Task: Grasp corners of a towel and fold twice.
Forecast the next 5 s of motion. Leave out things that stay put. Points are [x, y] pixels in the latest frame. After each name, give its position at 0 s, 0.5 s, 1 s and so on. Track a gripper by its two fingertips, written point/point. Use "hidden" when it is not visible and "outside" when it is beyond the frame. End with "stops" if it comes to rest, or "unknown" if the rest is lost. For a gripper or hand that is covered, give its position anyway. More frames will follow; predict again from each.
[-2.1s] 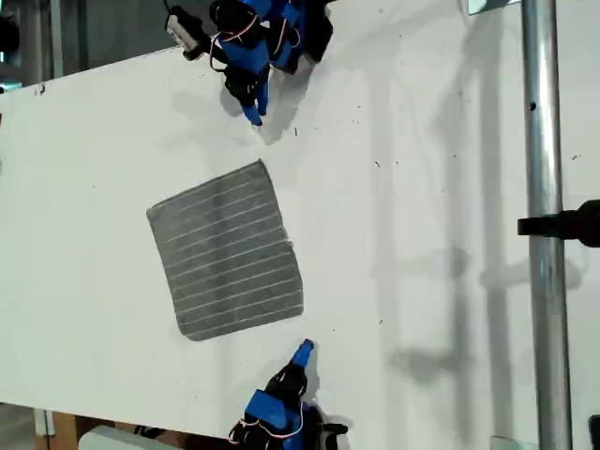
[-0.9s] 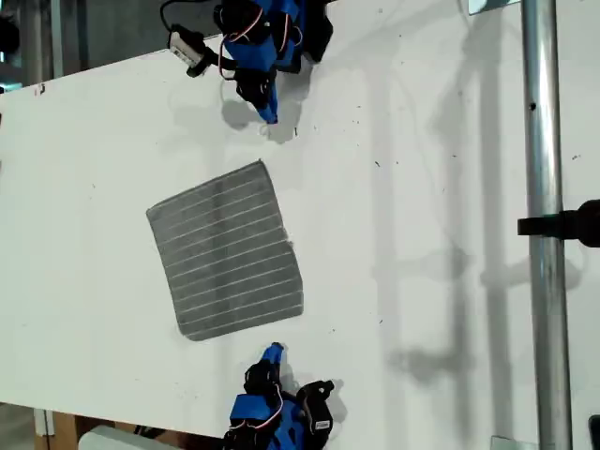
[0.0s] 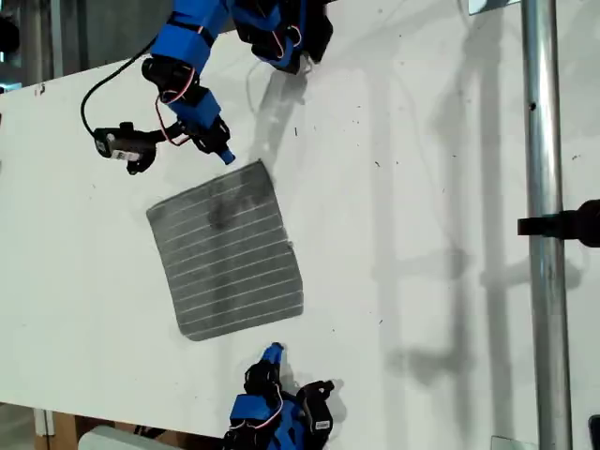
gray striped towel: [227, 251] [227, 251] [227, 251] [227, 251] [227, 251] [226, 250] [224, 250] [224, 251] [224, 252] [230, 252] [265, 245]
robot's left gripper: [277, 341]/[277, 341] [260, 346]/[260, 347] [268, 318]/[268, 319] [271, 316]/[259, 332] [272, 318]/[260, 334] [269, 316]/[257, 333] [264, 304]/[254, 321] [278, 297]/[266, 315] [285, 296]/[279, 307] [287, 293]/[287, 294] [318, 309]/[317, 309]
robot's right gripper: [226, 161]/[226, 161] [228, 161]/[228, 161] [229, 163]/[229, 163] [235, 164]/[217, 145] [247, 176]/[230, 159] [248, 182]/[243, 177] [248, 183]/[247, 183] [248, 183]/[247, 183] [248, 183]/[247, 183] [251, 181]/[251, 181] [293, 168]/[293, 167]

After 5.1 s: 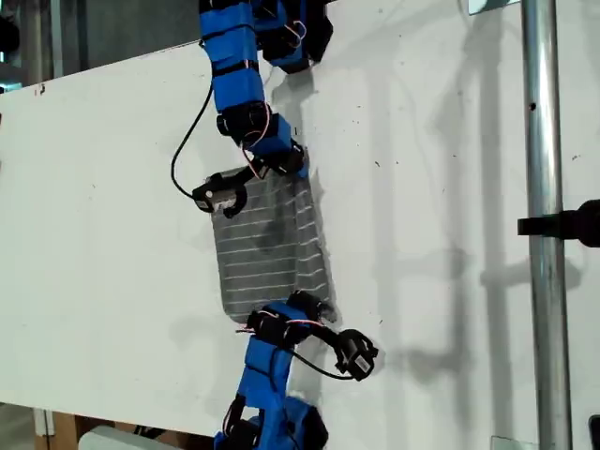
gray striped towel: [270, 244] [268, 243] [254, 243] [233, 244] [243, 241] [242, 245] [244, 247] [244, 247] [244, 247] [244, 247] [244, 251]
robot's left gripper: [324, 310]/[324, 311] [314, 310]/[313, 311] [238, 302]/[237, 302] [234, 310]/[234, 310] [258, 303]/[258, 304] [256, 312]/[253, 318] [241, 334]/[237, 345] [270, 350]/[270, 351] [298, 343]/[298, 343] stops
robot's right gripper: [300, 165]/[300, 165] [287, 176]/[287, 176] [212, 192]/[212, 192] [203, 187]/[203, 186] [237, 185]/[237, 184] [243, 180]/[236, 170] [225, 151]/[218, 132] [251, 121]/[253, 100] [268, 120]/[273, 101] [230, 139]/[233, 113] [237, 172]/[243, 148]

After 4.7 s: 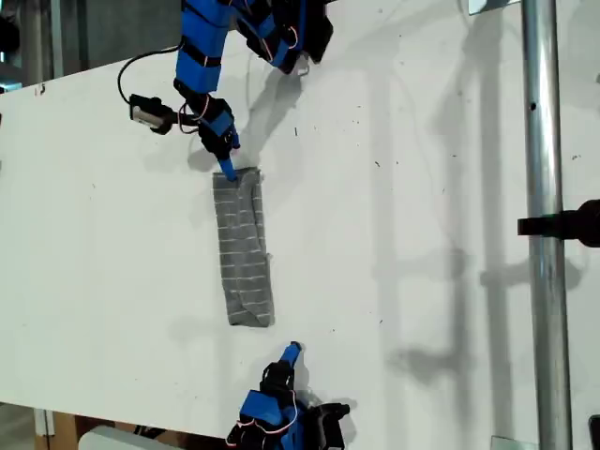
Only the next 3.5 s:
gray striped towel: [244, 247] [245, 253] [253, 225] [260, 197] [264, 184] [262, 188] stops
robot's right gripper: [233, 152]/[237, 127] [239, 197]/[244, 175] [238, 167]/[238, 166] [230, 119]/[231, 118] [242, 191]/[242, 188] [200, 207]/[205, 189] [246, 132]/[246, 132] [270, 118]/[276, 107]

